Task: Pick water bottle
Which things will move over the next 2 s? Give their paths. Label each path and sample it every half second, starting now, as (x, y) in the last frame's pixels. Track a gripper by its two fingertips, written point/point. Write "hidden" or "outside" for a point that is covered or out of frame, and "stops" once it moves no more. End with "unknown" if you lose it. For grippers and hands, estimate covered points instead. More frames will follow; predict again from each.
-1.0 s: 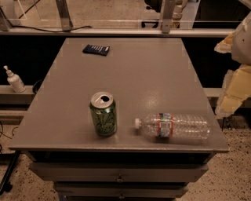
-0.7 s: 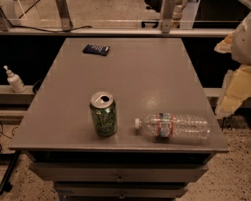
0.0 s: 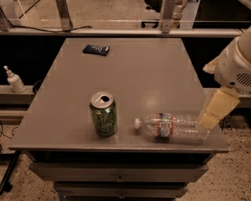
clear plastic water bottle: (174, 126) (174, 126) (174, 126) (174, 123) (175, 113)
robot gripper: (200, 130)/(204, 69) (188, 139)/(197, 84) (182, 150)/(193, 99) (179, 144)/(188, 108) (180, 125)/(186, 104)

